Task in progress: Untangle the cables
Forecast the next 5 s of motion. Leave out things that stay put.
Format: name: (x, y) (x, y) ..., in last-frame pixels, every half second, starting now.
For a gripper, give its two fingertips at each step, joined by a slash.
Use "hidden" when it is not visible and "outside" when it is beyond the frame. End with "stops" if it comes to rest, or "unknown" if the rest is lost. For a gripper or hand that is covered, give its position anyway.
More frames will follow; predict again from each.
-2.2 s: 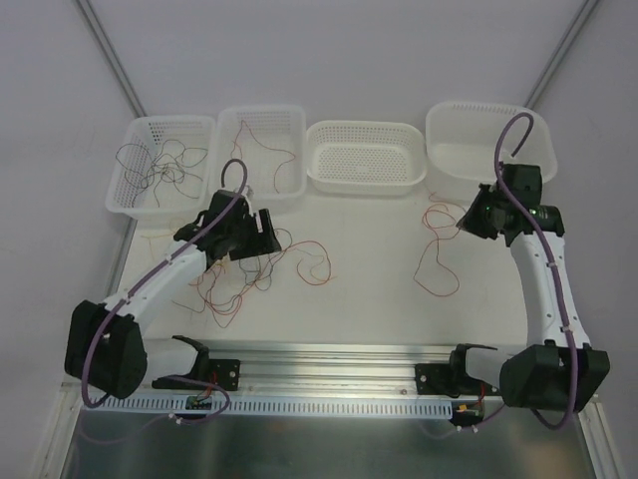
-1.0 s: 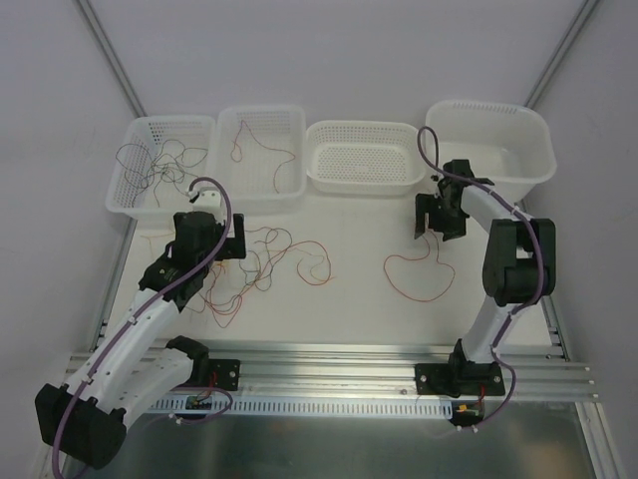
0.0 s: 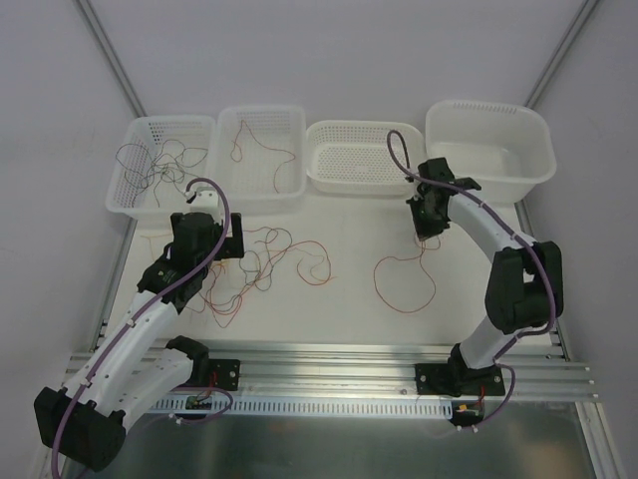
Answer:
orange-red cable: (411, 264) (429, 198) (457, 128) (467, 131) (473, 157) stops
orange-red cable: (259, 275) (259, 275) (259, 275) (259, 275) (259, 275) (259, 275) (259, 275) (259, 275) (260, 276) (276, 276) (298, 273)
black cable: (254, 265) (254, 265) (254, 265) (254, 265) (254, 265) (254, 265) (254, 265) (254, 265) (254, 265) (264, 269) (273, 272)
robot's left gripper: (198, 235)/(237, 236) (200, 236)/(239, 237) (203, 238)/(241, 239) (209, 242)/(246, 245) (213, 242)/(249, 246) (216, 242)/(252, 246) (218, 248)/(254, 249) (220, 252)/(256, 253) (222, 255)/(258, 255) (223, 258)/(258, 259) (218, 261)/(252, 262)
robot's right gripper: (422, 238)/(422, 238) (436, 165)/(436, 165) (491, 85)/(491, 85) (507, 88)/(507, 88) (478, 118)/(514, 116) (371, 195)/(401, 186) (306, 270)/(324, 263) (293, 276)/(306, 272) (298, 269)/(299, 269) (345, 250)/(345, 250) (478, 219)/(478, 219)

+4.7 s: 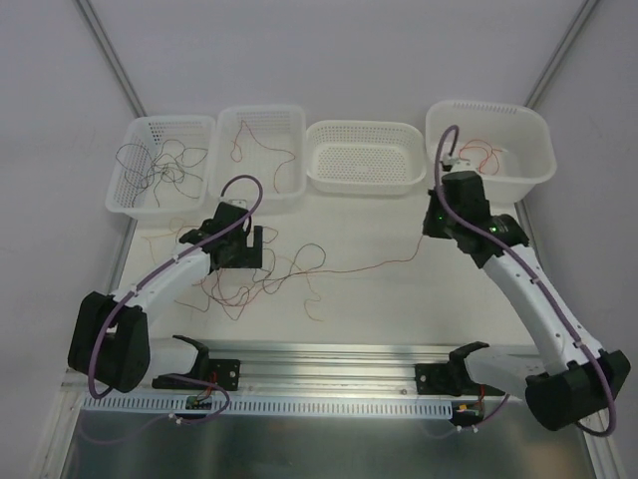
orange-red cable: (289, 276) (306, 270) (324, 265) (337, 258) (335, 269) (333, 280) (332, 287) (333, 285) (335, 283) stops
black cable: (272, 272) (274, 271) (275, 269) (258, 265) (272, 272) (287, 280) (299, 287) (306, 293) (314, 296) (319, 294) (321, 299)
yellow cable: (234, 263) (237, 264) (239, 265) (232, 259) (246, 263) (260, 268) (271, 272) (276, 277) (282, 282) stops
thin dark red cable: (227, 277) (229, 277) (231, 276) (222, 272) (234, 274) (246, 277) (254, 278) (255, 277) (258, 278) (267, 280) (271, 280)
robot's left gripper: (221, 260)/(256, 261) (212, 264)/(244, 265) (213, 265)/(224, 265) (204, 262)/(206, 262) (234, 258)/(236, 258) (254, 263)/(255, 263) (259, 263)/(260, 264) (259, 263)/(260, 264) (231, 249)/(264, 251) (243, 272)/(269, 266) (258, 270)/(274, 263)
robot's right gripper: (425, 222)/(425, 222) (499, 223)/(499, 223) (507, 209)/(507, 209) (533, 218)/(533, 218) (418, 241)/(440, 243) (293, 270)/(307, 262) (259, 277)/(268, 271) (258, 285)/(258, 285) (291, 268)/(291, 268) (297, 262)/(297, 262) (293, 269)/(293, 269)

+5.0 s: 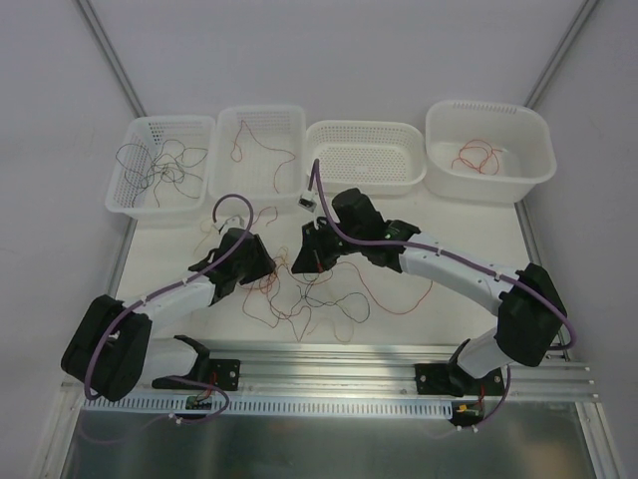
orange-red cable: (340, 283) (337, 279) (320, 251) (267, 255) (262, 266) (284, 286) (285, 286) (285, 286) (284, 286) (274, 285) (268, 285)
black cable: (321, 299) (326, 287) (363, 231) (372, 224) (371, 239) (357, 273) (357, 272) (359, 272) (363, 271) (384, 261) (394, 254)
yellow cable: (284, 282) (298, 270) (368, 216) (437, 224) (424, 222) (397, 260) (390, 255) (391, 257) (398, 256) (427, 249) (443, 241)
thin dark red cable: (271, 280) (276, 271) (290, 235) (243, 245) (239, 254) (268, 258) stops
robot's left gripper: (259, 270)/(274, 264) (264, 266)/(265, 265) (230, 255)/(231, 254) (173, 252)/(174, 251) (171, 260)/(173, 259) (234, 248)/(264, 246) (311, 261)/(336, 272) (349, 257)/(369, 264) (367, 268)/(368, 268) (308, 249)/(309, 249) (236, 250)/(238, 249)
robot's right gripper: (293, 269)/(293, 269) (316, 258)/(316, 258) (455, 180)/(455, 180) (495, 170)/(495, 170) (459, 179)/(459, 179) (401, 216)/(401, 216) (393, 213)/(393, 213) (395, 216)/(395, 216) (407, 213)/(407, 213) (470, 194)/(470, 194) (465, 182)/(465, 182)

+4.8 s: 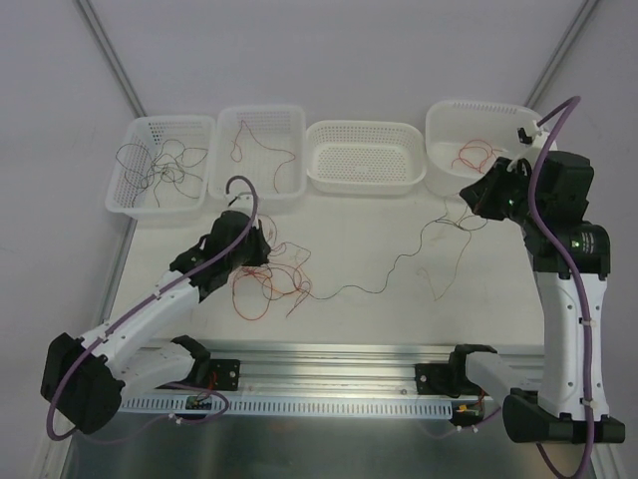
black cable: (399, 254) (386, 252) (373, 260) (366, 263) (352, 257) (328, 260) (302, 263) (277, 266) (277, 266) (280, 263) (318, 246)
yellow cable: (447, 243) (435, 238) (404, 245) (398, 249) (390, 242) (396, 197) (401, 151) (407, 105) (383, 130) (369, 160) (373, 158)
robot's left gripper: (268, 248)/(270, 248) (231, 256)/(262, 250) (322, 253)/(346, 265) (375, 251)/(393, 262) (353, 251)/(354, 252) (233, 238)/(234, 238) (245, 266)/(247, 266) (259, 272)/(261, 272) (264, 275)/(265, 275) (269, 269)/(270, 269) (311, 236)/(312, 236)
robot's right gripper: (465, 191)/(465, 191) (443, 183)/(443, 183) (410, 203)/(410, 203) (401, 207)/(401, 207) (407, 206)/(407, 206) (457, 203)/(457, 203) (446, 140)/(446, 140) (410, 48)/(410, 48) (380, 114)/(380, 114) (380, 141)/(400, 144) (367, 224)/(386, 220)

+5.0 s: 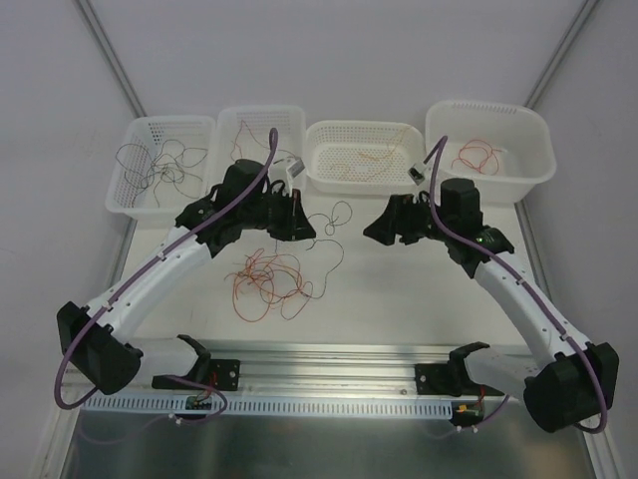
orange-red cable: (270, 285) (270, 285) (270, 286) (270, 287) (272, 286) (292, 279) (317, 270) (335, 265) (340, 278) (340, 278) (331, 275)
black cable: (321, 244) (331, 233) (331, 236) (332, 239) (337, 241) (363, 249) (394, 242) (413, 230) (395, 263) stops
thin dark red cable: (265, 260) (265, 260) (265, 261) (265, 261) (263, 259) (262, 257) (269, 254) (280, 250) (291, 252) (290, 254) (284, 253)
robot's left gripper: (314, 233)/(315, 233) (327, 200)/(334, 201) (289, 236)/(319, 241) (273, 271)/(303, 272) (272, 273)/(301, 272) (264, 266)/(271, 265) (254, 268)/(258, 267) (244, 273)/(255, 270) (281, 264)/(309, 273) (316, 280)/(336, 295) (324, 289)/(334, 298)
robot's right gripper: (365, 230)/(384, 226) (350, 261)/(368, 257) (332, 273)/(352, 272) (321, 268)/(334, 269) (342, 269)/(342, 269) (403, 250)/(403, 250) (502, 188)/(502, 188) (469, 175)/(469, 175) (432, 228)/(432, 228) (430, 235)/(430, 235) (431, 236)/(431, 236)

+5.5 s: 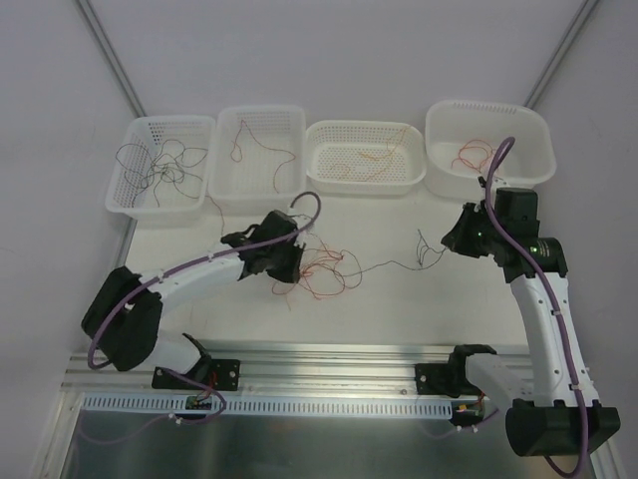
orange-red cable: (321, 271) (277, 261) (269, 271) (279, 274) (283, 274) stops
black cable: (400, 258) (404, 255) (428, 253) (375, 259) (360, 277) (347, 279) (349, 260) (336, 193) (258, 108) (219, 132) (182, 155)
thin dark red cable: (278, 252) (256, 241) (249, 239) (248, 248) stops
robot's left gripper: (298, 278)/(299, 278) (237, 270)/(238, 269) (232, 274)/(241, 268) (260, 251)/(287, 253) (328, 254)/(351, 280) (364, 261)/(379, 282) (373, 262)/(374, 263) (359, 168)/(360, 169) (228, 54)/(230, 54) (160, 64)/(161, 64) (155, 133)/(187, 129)
robot's right gripper: (445, 240)/(445, 240) (464, 239)/(464, 239) (455, 199)/(455, 199) (402, 217)/(402, 217) (376, 231)/(376, 231) (373, 234)/(373, 234) (377, 237)/(388, 234) (420, 260)/(454, 246) (420, 274)/(455, 262) (408, 274)/(440, 262) (393, 274)/(424, 263)

